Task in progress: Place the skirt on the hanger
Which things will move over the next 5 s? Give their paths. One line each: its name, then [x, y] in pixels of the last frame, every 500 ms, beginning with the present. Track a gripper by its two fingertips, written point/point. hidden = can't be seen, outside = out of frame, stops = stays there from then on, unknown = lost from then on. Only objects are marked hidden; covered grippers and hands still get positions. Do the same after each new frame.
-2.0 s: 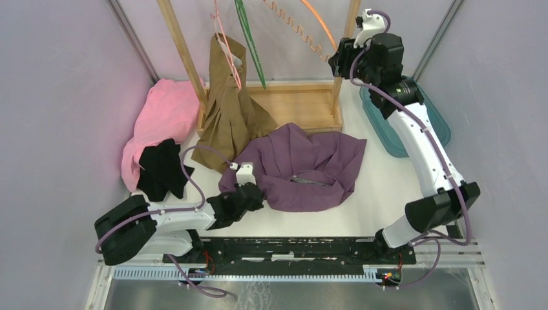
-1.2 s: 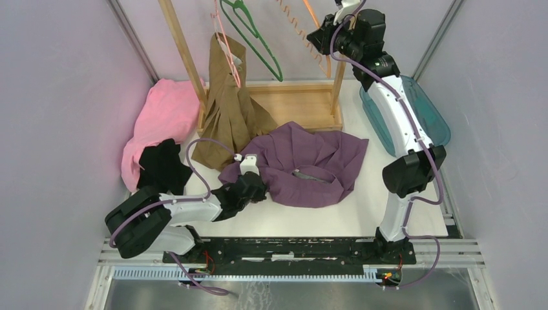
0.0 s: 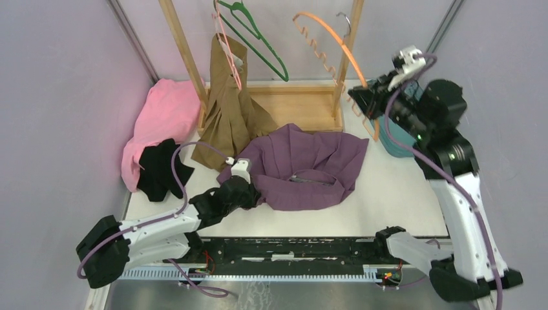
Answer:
purple pleated skirt: [299, 167] [297, 169] [296, 170] [295, 170] [296, 170] [298, 170] [297, 175] [297, 177] stops
orange wavy hanger: [338, 70] [334, 153] [331, 192] [331, 194] [332, 199] [332, 208] [331, 212] [324, 214] [316, 216] [308, 213] [303, 212]
robot's left gripper: [259, 194]/[259, 194] [252, 199]/[254, 199] [252, 196]/[252, 196] [257, 191]/[258, 191] [260, 188]/[260, 188] [252, 184]/[254, 185] [242, 192]/[263, 196] [245, 192]/[267, 191] [244, 196]/[261, 195] [246, 197]/[246, 197] [246, 199]/[246, 199]
robot's right gripper: [352, 88]/[354, 87] [349, 175]/[351, 174] [338, 202]/[339, 201] [345, 200]/[346, 198] [347, 209]/[348, 207] [343, 216]/[345, 215] [339, 218]/[340, 217] [326, 217]/[327, 215] [320, 224]/[321, 222] [319, 220]/[320, 217] [308, 222]/[308, 219]

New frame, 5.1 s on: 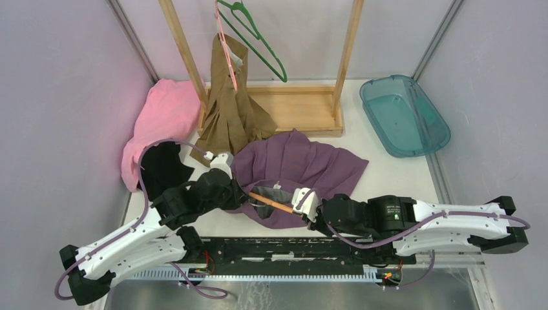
purple pleated skirt: [293, 177] [292, 176] [289, 177] [285, 177] [283, 176] [280, 176] [277, 177] [276, 177] [274, 178] [271, 179] [268, 180]
orange wavy hanger: [301, 213] [298, 209] [290, 210] [278, 208] [271, 206] [270, 204] [272, 197] [265, 202] [257, 212] [253, 214] [251, 212]
robot's left gripper: [248, 197]/[248, 197] [261, 193]/[261, 193] [255, 195]/[261, 196] [246, 195]/[258, 198] [244, 196]/[259, 198] [239, 213]/[254, 206] [223, 220]/[236, 210] [224, 207]/[239, 198] [224, 215]/[244, 208] [224, 220]/[245, 214] [234, 212]/[239, 211]
robot's right gripper: [305, 221]/[306, 218] [299, 217]/[300, 215] [290, 217]/[292, 215] [283, 220]/[284, 218] [279, 228]/[280, 226] [279, 227]/[280, 225] [277, 216]/[278, 215] [269, 225]/[270, 223] [262, 233]/[263, 231] stops

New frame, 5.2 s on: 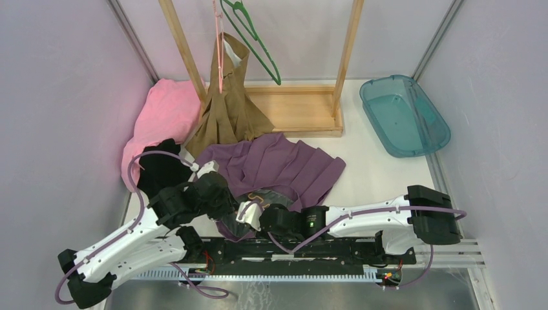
purple pleated skirt: [267, 180] [267, 180] [266, 182] [267, 182] [267, 182] [269, 179] [269, 176] [270, 175] [273, 177] [283, 179] [307, 170]
orange wavy hanger: [250, 212] [248, 217] [243, 217] [242, 213] [242, 209] [244, 197] [244, 191] [243, 191] [245, 192] [255, 191] [284, 178]
robot's left gripper: [234, 211]/[240, 209] [233, 214]/[240, 212] [229, 217]/[235, 216] [229, 217]/[235, 216] [228, 214]/[234, 213] [231, 194]/[237, 192] [226, 182]/[232, 180] [220, 177]/[224, 175] [223, 167]/[225, 167] [232, 177]/[233, 176] [272, 153]/[273, 153]
robot's right gripper: [260, 231]/[260, 229] [256, 240]/[258, 232] [281, 182]/[289, 175] [286, 196]/[296, 189] [297, 202]/[298, 201] [295, 210]/[295, 210] [297, 215]/[297, 215] [293, 220]/[293, 220] [292, 229]/[292, 229] [307, 218]/[307, 218] [347, 191]/[347, 191]

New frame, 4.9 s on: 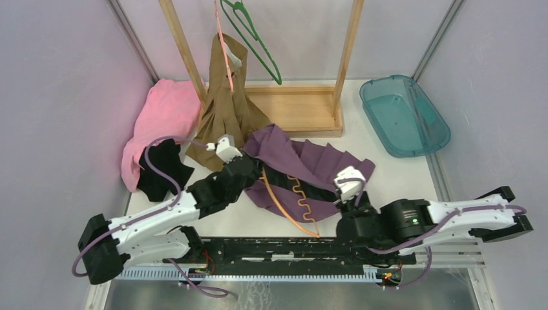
purple pleated skirt: [302, 174] [321, 160] [309, 164] [309, 164] [308, 174] [308, 178] [308, 178] [308, 178] [309, 178] [315, 183] [323, 184]
orange wavy hanger: [282, 181] [289, 170] [274, 170] [271, 171] [266, 188] [263, 200] [263, 201] [263, 201] [266, 200] [271, 204] [277, 200]
robot's left gripper: [260, 160]/[261, 160] [269, 146]/[270, 145] [254, 145]/[255, 144] [252, 146]/[253, 145] [241, 159]/[247, 155] [237, 181]/[251, 176] [246, 216]/[255, 216] [247, 224]/[260, 224] [259, 220]/[263, 220] [260, 217]/[260, 217] [266, 204]/[266, 204]
robot's right gripper: [338, 195]/[338, 195] [330, 203]/[330, 203] [312, 217]/[312, 217] [305, 222]/[305, 222] [298, 230]/[298, 230] [294, 236]/[294, 236] stops

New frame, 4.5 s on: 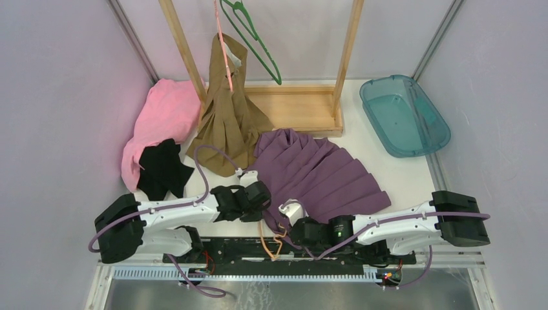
purple pleated skirt: [315, 183] [324, 184] [323, 185] [322, 186] [318, 188] [314, 189] [313, 189] [308, 191] [306, 192] [305, 193] [304, 200]
orange wavy hanger: [271, 205] [277, 200] [281, 198] [283, 196] [281, 196] [278, 197] [275, 196] [273, 196] stops
robot's left gripper: [260, 216]/[260, 216] [267, 204]/[267, 204] [270, 198]/[270, 198] [272, 197]/[272, 197] [269, 194]/[269, 194] [268, 196]/[268, 196] [265, 193]/[265, 193] [266, 191]/[266, 191] [266, 192]/[266, 192] [266, 194]/[269, 193] [256, 204]/[276, 201]
robot's right gripper: [298, 238]/[298, 238] [295, 238]/[295, 238] [289, 241]/[289, 241] [284, 242]/[284, 242] [274, 236]/[274, 236] [271, 235]/[271, 235] [272, 234]/[272, 234] [264, 223]/[264, 223] [255, 216]/[255, 216] [250, 212]/[250, 212] [246, 217]/[246, 217]

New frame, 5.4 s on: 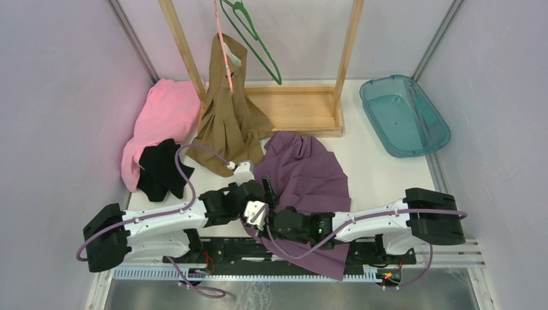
orange wavy hanger: [269, 200] [268, 200] [265, 198] [265, 198] [264, 198] [264, 198] [264, 198] [264, 198] [264, 198] [273, 197] [279, 196]
robot's left gripper: [255, 201]/[276, 197] [239, 190]/[257, 184] [223, 195]/[243, 187] [216, 198]/[235, 188] [209, 198]/[228, 188] [212, 198]/[231, 188] [213, 195]/[231, 184] [213, 194]/[231, 184] [212, 193]/[229, 183] [229, 199]/[249, 193] [236, 204]/[256, 199]
robot's right gripper: [250, 221]/[250, 221] [254, 221]/[254, 221] [244, 204]/[244, 204] [240, 211]/[245, 204] [238, 212]/[245, 205] [264, 186]/[277, 178] [258, 186]/[272, 178] [246, 195]/[261, 187] [250, 197]/[257, 194] [273, 202]/[274, 201] [287, 204]/[291, 200]

